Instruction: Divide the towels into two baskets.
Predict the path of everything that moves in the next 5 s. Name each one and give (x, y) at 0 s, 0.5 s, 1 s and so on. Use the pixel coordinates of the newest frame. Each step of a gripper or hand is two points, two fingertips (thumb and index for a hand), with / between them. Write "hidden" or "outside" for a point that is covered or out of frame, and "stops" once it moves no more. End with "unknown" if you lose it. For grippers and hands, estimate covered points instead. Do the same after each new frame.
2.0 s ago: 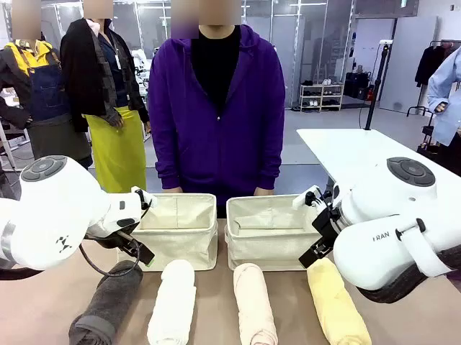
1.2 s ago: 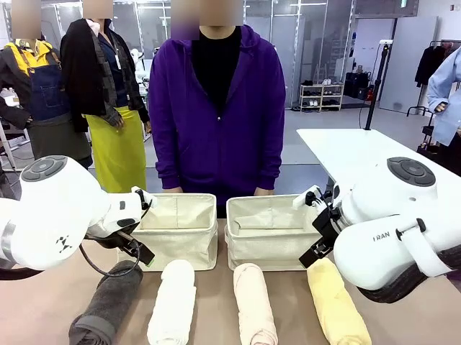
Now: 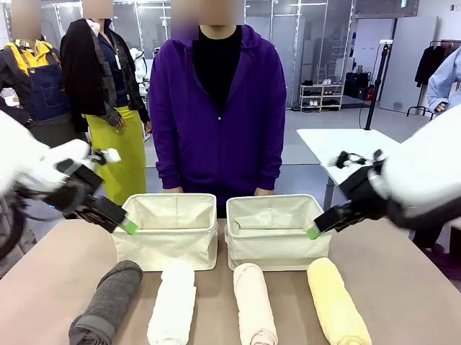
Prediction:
hand on the right: (255, 204)/(261, 215) (255, 205)/(260, 215) (254, 205)/(259, 216) (252, 205)/(258, 216) (258, 180)/(261, 187) (262, 170)/(267, 179) (264, 179)/(276, 195) (268, 178)/(280, 195) (268, 179)/(281, 195) (264, 179)/(277, 196) (262, 180)/(275, 197)
robot's left gripper: (136, 234)/(117, 230) (51, 212)/(48, 227) outside outside stops
robot's right gripper: (333, 229)/(309, 235) (399, 233)/(390, 216) outside outside outside outside outside outside outside (426, 244)/(402, 219) (389, 268)/(355, 254)

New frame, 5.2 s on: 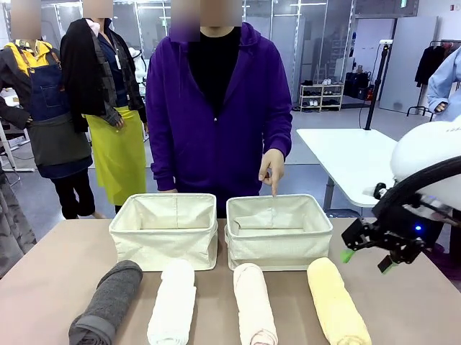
rolled yellow towel: (337, 304) (337, 304) (337, 304) (337, 304) (345, 293) (359, 275) (349, 256) (338, 237) (316, 226) (292, 217) (276, 214)
robot's right gripper: (379, 271)/(344, 260) (360, 285)/(323, 279) (351, 296)/(315, 291) (338, 302)/(318, 300) (334, 294)/(318, 293) (344, 268)/(332, 275) (337, 259)/(328, 267) (329, 243)/(322, 253) (290, 205)/(292, 215) (265, 204)/(270, 213) (267, 212)/(271, 221)

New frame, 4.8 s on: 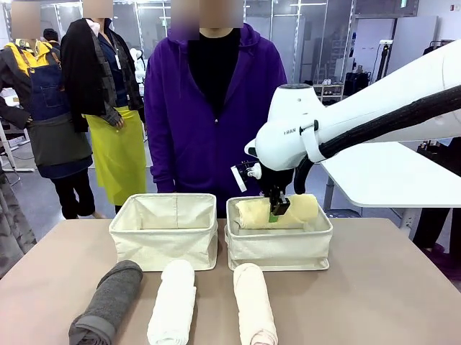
rolled yellow towel: (277, 212) (274, 216) (272, 238) stops
hand on the left: outside outside outside outside (178, 208)/(172, 218) (178, 208)/(173, 218) (179, 208)/(174, 218) (178, 208)/(172, 218) (177, 208)/(171, 218) (179, 208)/(173, 218) (189, 208)/(183, 218)
hand on the right: outside outside outside (256, 205)/(262, 216) (256, 205)/(262, 216) (256, 206)/(262, 216) (256, 206)/(262, 216) (256, 206)/(261, 216) (255, 206)/(261, 217) (256, 206)/(262, 217) (266, 200)/(271, 208)
robot's right gripper: (268, 210)/(272, 219) (265, 209)/(271, 225) (264, 205)/(271, 225) (265, 204)/(271, 225) (264, 205)/(270, 225) (264, 204)/(270, 225) (285, 191)/(287, 211) (338, 215)/(337, 223) (415, 237)/(421, 228) outside outside

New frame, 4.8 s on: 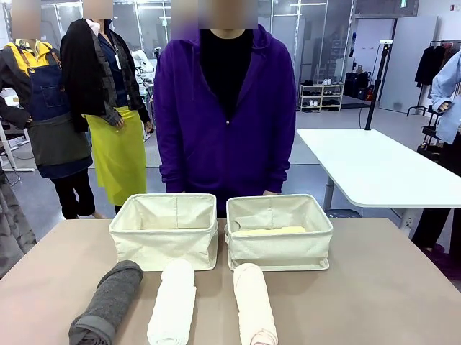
hand on the left: (185, 208)/(179, 218) (195, 206)/(189, 217) (195, 205)/(189, 216) (191, 205)/(185, 216) (183, 205)/(177, 216) (173, 206)/(167, 217) (172, 207)/(166, 217) (172, 207)/(166, 217) (173, 206)/(168, 217) stops
hand on the right: (261, 205)/(267, 216) (272, 193)/(277, 196) (266, 183)/(276, 197) (264, 180)/(275, 197) (261, 180)/(273, 198) stops
robot's right gripper: outside outside outside outside outside (406, 246)/(396, 223) (326, 251)/(300, 237) (287, 283)/(253, 276) (282, 309)/(245, 308) (282, 320)/(246, 320) (266, 319)/(232, 317)

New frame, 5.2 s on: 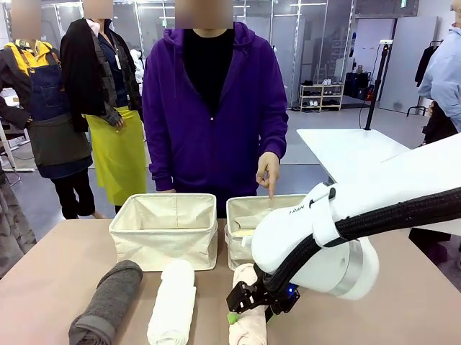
rolled pale pink towel: (248, 310) (247, 310) (256, 303) (295, 275) (298, 273) (305, 231) (279, 188) (277, 195) (281, 212) (282, 218) (281, 216)
hand on the right: (259, 181)/(271, 199) (259, 182)/(271, 200) (259, 183)/(271, 201) (259, 183)/(271, 200) (259, 181)/(271, 199) (258, 180)/(270, 198) (256, 186)/(266, 199) outside (250, 205)/(256, 216) stops
robot's right gripper: (259, 324)/(231, 323) (249, 325)/(239, 324) (255, 321)/(241, 322) (305, 285)/(298, 295) (312, 276)/(307, 288) (321, 228)/(321, 241) (293, 184)/(295, 194) (289, 190)/(292, 198) (286, 190)/(294, 211) stops

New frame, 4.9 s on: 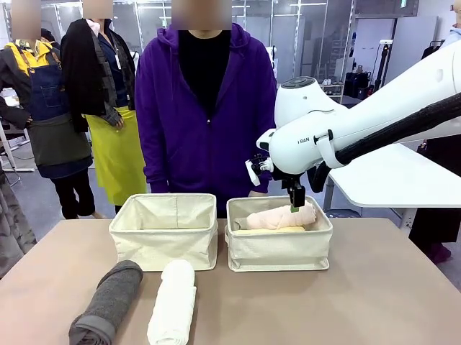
hand on the left: outside (172, 208)/(166, 218) (174, 207)/(168, 217) (175, 207)/(170, 217) (177, 207)/(171, 217) (180, 207)/(174, 217) (179, 191)/(174, 199) (176, 172)/(172, 175) (175, 177)/(168, 192) (173, 178)/(165, 198) (170, 177)/(164, 197)
hand on the right: (249, 204)/(254, 215) (249, 204)/(255, 215) (251, 204)/(257, 215) (252, 205)/(258, 216) (254, 205)/(260, 216) (257, 205)/(262, 216) (265, 205)/(270, 216) (274, 206)/(279, 217) (276, 206)/(282, 217) (272, 207)/(277, 217) (260, 208)/(266, 218)
robot's left gripper: outside outside outside outside outside outside outside outside outside outside (42, 224)/(23, 243)
robot's right gripper: (286, 187)/(293, 209) (285, 188)/(293, 209) (285, 187)/(293, 208) (304, 176)/(307, 200) (397, 203)/(393, 211) outside outside outside stops

